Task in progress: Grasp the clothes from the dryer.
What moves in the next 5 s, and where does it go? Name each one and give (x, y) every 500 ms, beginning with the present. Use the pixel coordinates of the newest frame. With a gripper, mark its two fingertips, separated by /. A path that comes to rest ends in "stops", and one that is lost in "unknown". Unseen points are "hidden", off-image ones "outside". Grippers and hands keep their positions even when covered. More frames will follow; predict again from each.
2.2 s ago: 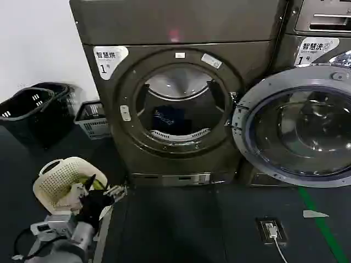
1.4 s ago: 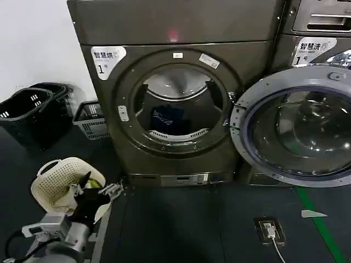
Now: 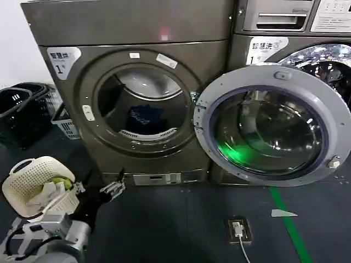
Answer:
dark blue garment: (147, 119) (144, 123) (142, 127) (139, 131) (137, 138) (135, 144) (132, 150) (130, 158) (130, 162) stops
left gripper: (92, 169)/(123, 168) (92, 168)/(124, 167) (93, 167)/(124, 167) (93, 167)/(124, 166) (94, 165)/(125, 165) (94, 165)/(124, 165) (93, 165)/(124, 165) (93, 163)/(124, 163) (98, 157)/(128, 157) (106, 143)/(134, 145) (109, 131)/(135, 134)

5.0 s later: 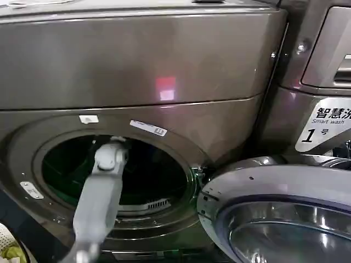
dark blue garment: (131, 161) (131, 161) (131, 161) (129, 162) (129, 162) (134, 160) (139, 156) stops
left gripper: (109, 131)/(135, 134) (117, 135)/(142, 138) (120, 149)/(143, 154) (119, 158)/(137, 163) (124, 159)/(133, 162) (136, 154)/(140, 156) (139, 143)/(143, 144) (137, 139)/(141, 140) (135, 140)/(140, 142) stops

